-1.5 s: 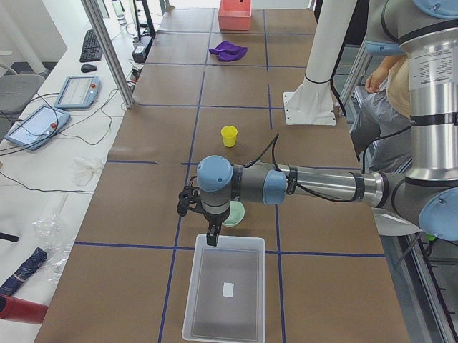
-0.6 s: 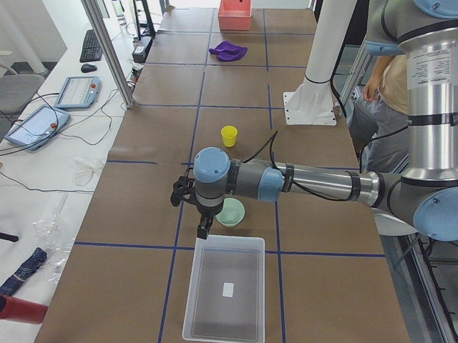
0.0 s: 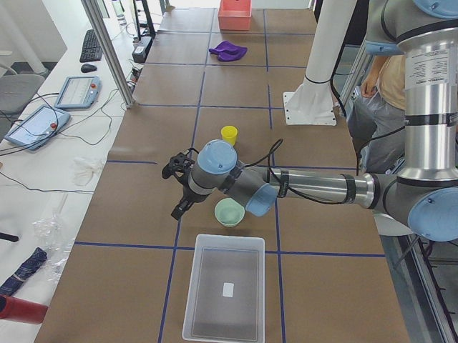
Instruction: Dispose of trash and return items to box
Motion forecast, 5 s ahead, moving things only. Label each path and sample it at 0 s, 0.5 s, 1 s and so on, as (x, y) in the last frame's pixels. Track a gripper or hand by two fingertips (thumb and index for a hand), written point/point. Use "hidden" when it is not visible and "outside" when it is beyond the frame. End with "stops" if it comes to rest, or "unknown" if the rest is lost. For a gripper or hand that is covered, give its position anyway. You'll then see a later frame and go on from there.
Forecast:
yellow cup: (229, 136) (229, 136) (229, 136) (229, 136) (229, 136) (222, 142) (213, 148) (205, 155) (203, 207) (209, 243) (220, 249)
person's hand: (362, 91)/(367, 97) (379, 109)/(381, 116) (396, 127)/(395, 134) outside outside outside outside outside outside outside outside
robot's left gripper: (179, 216)/(196, 196) (176, 187)/(190, 168) (200, 158)/(208, 139) (220, 143)/(221, 126) (227, 140)/(225, 129) (231, 142)/(230, 136) (225, 138)/(225, 137) (201, 154)/(201, 154) (193, 209)/(193, 209) (199, 255)/(199, 255) (212, 258)/(212, 258)
robot's right gripper: (238, 2)/outside (234, 4)/outside (232, 7)/(229, 3) stops

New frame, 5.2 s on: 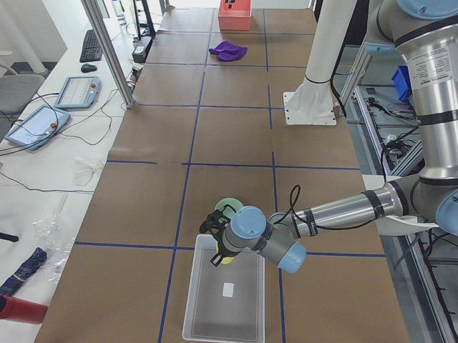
yellow cup: (226, 252) (233, 258) (239, 263) stops
purple cloth: (228, 51) (228, 51) (228, 51) (228, 51) (228, 51) (228, 51) (228, 51) (228, 50) (225, 46) (228, 29) (232, 11)
robot's left gripper: (219, 256)/(220, 256) (234, 263)/(235, 263) (233, 268)/(240, 260) (217, 255)/(233, 239) (194, 232)/(213, 215) (187, 224)/(206, 207) stops
robot's right gripper: (230, 11)/(227, 5) (230, 11)/(227, 6) (230, 11)/(227, 6) (231, 13)/(227, 8) (234, 30)/(230, 24) (237, 47)/(235, 40) (239, 54)/(237, 47) (238, 52)/(237, 51) (232, 41)/(231, 41) (229, 10)/(229, 10) outside

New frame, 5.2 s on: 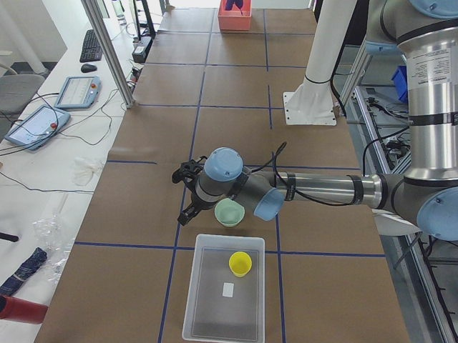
purple cloth: (234, 3) (235, 9) (235, 13) stops
pale green bowl: (230, 212) (230, 212) (230, 212) (230, 212) (230, 212) (230, 212) (231, 210) (236, 198) (234, 198) (215, 225) (204, 247)
robot's left gripper: (185, 221)/(204, 205) (186, 216)/(203, 198) (198, 209)/(212, 190) (222, 217)/(230, 199) (223, 226)/(227, 211) (222, 226)/(226, 213) (222, 221)/(224, 214) (229, 200)/(229, 200) (222, 202)/(223, 201) (199, 230)/(199, 229) (192, 257)/(193, 257)
robot's right gripper: outside outside outside outside outside stops

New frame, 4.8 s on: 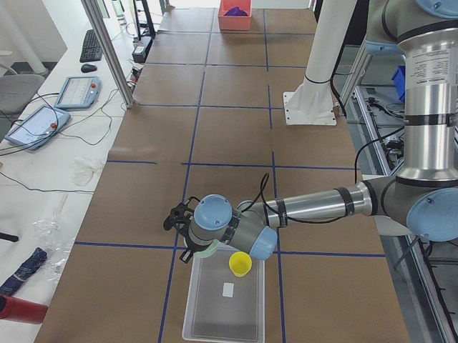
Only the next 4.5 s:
pale green bowl: (203, 243) (207, 253) (212, 264) (213, 271) (215, 278) stops
robot's left gripper: (191, 250)/(192, 250) (197, 263)/(198, 263) (203, 266)/(204, 265) (194, 260)/(204, 246) (193, 238)/(206, 215) (214, 247)/(221, 222) (216, 249)/(222, 223) (215, 248)/(222, 222) (214, 246)/(221, 220) (213, 244)/(221, 219)
robot's right gripper: (236, 1)/outside (235, 1)/outside (235, 1)/outside (235, 2)/outside (233, 4)/outside (239, 8)/(238, 2) (241, 8)/(241, 2) stops

